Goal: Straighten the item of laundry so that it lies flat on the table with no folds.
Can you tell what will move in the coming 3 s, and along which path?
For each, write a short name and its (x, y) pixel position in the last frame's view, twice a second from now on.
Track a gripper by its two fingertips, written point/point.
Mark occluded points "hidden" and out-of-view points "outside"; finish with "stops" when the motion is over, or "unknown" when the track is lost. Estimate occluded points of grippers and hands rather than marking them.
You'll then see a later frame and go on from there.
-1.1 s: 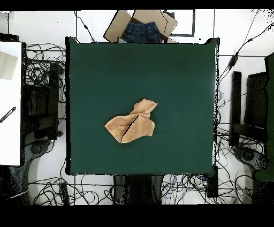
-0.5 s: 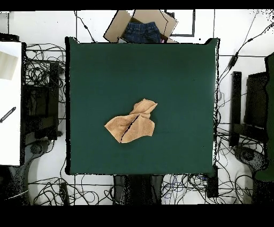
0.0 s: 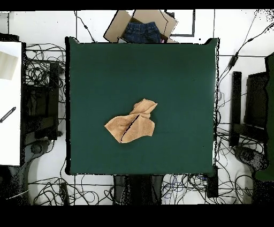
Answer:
gripper: outside (195, 224)/(203, 222) (189, 198)/(197, 196) (187, 183)/(195, 182) (184, 180)/(191, 179) (181, 186)/(189, 184) (186, 179)/(194, 178)

